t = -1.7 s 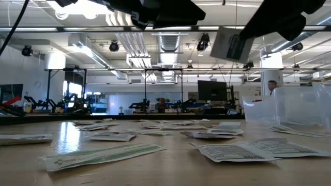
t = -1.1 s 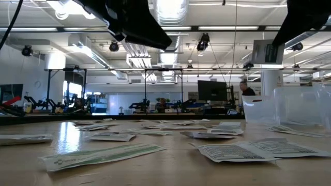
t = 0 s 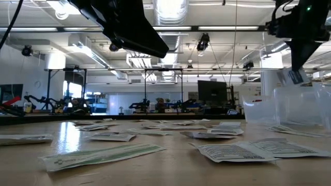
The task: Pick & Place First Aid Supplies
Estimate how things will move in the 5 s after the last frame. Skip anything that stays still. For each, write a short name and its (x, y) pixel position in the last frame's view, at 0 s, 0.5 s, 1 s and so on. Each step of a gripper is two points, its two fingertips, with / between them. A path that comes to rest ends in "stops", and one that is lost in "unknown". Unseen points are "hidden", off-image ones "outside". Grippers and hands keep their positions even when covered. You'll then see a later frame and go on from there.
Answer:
small square wipe packet: (293, 77) (284, 91) (287, 97) (301, 116) (305, 121) stops
robot's left gripper: (164, 55)/(167, 52) (164, 55)/(167, 52) (164, 55)/(167, 51) (164, 55)/(167, 51) (164, 50)/(167, 45) (155, 29)/(155, 10) (108, 34)/outside (59, 92)/(66, 55) (57, 146)/(57, 128) (56, 177)/(56, 174) (52, 180)/(47, 182)
robot's right gripper: (295, 71)/(295, 71) (286, 88)/(286, 88) (289, 92)/(289, 92) (290, 92)/(291, 93) (276, 69)/(278, 72) (283, 49)/(283, 53) (297, 40)/(297, 44) (295, 41)/(295, 45) stops

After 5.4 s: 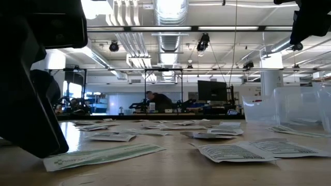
long green-and-white bandage packet: (101, 156) (93, 151) (85, 147) (79, 146) (75, 147) (71, 149) stops
robot's left gripper: (58, 176)/(49, 182) (76, 160)/(67, 170) (55, 164)/(44, 176) (56, 116)/(42, 113) (40, 116)/(23, 110) (8, 121)/outside (11, 129)/outside (40, 81)/outside (37, 116)/outside (51, 139)/(1, 163) (54, 156)/(8, 180)

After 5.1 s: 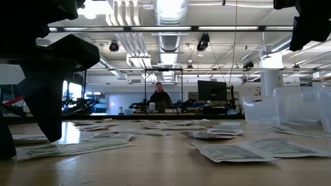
long green-and-white bandage packet: (72, 149) (70, 147) (72, 145) (92, 146) (101, 150) (101, 150) (101, 150) (101, 150) (101, 150) (98, 148) (94, 145)
robot's left gripper: (53, 158)/(7, 182) (35, 172)/(15, 182) (36, 173)/(35, 173) (56, 151)/(56, 151) (60, 129)/(57, 130) (57, 134)/(30, 141) (64, 131)/(38, 133) (85, 114)/(58, 102) (102, 91)/(76, 76) (103, 123)/(89, 127) (93, 135)/(77, 141)
robot's right gripper: (293, 46)/(293, 50) (291, 43)/(291, 46) (293, 43)/(292, 46) (314, 19)/(312, 25) outside outside outside outside outside stops

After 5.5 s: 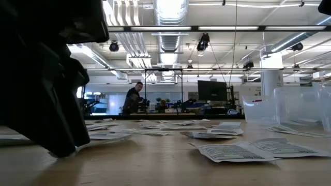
long green-and-white bandage packet: (91, 143) (91, 137) (94, 132) (111, 119) (112, 117) (131, 84) (154, 43) (180, 14) (208, 3) (212, 2) (217, 1)
robot's left gripper: (79, 155)/(67, 166) (72, 161)/(65, 167) (73, 152)/(72, 153) (91, 119)/(91, 119) (91, 116)/(91, 116) (111, 79)/(111, 79) (132, 39)/(132, 39) outside outside outside outside

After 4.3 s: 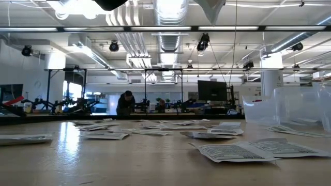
long green-and-white bandage packet: (209, 3) (217, 1) hidden hidden hidden hidden hidden hidden hidden (282, 1) (267, 14)
robot's left gripper: outside outside outside outside outside outside outside outside outside outside (261, 19)/(261, 19)

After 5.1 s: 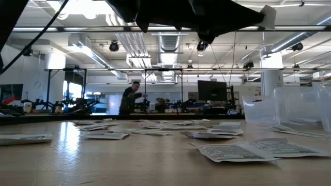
long green-and-white bandage packet: (264, 18) (275, 9) (280, 2) (281, 2) (283, 1) (286, 1) (289, 1) (294, 6) (300, 16) (300, 19) (295, 31)
robot's left gripper: (262, 18)/(262, 18) (269, 9)/(269, 9) outside outside outside outside outside outside (271, 9)/(273, 2) (266, 15)/(274, 1) (265, 19)/(273, 7)
robot's right gripper: outside outside outside outside outside outside outside outside outside (323, 10)/(323, 10) (302, 17)/(302, 17)

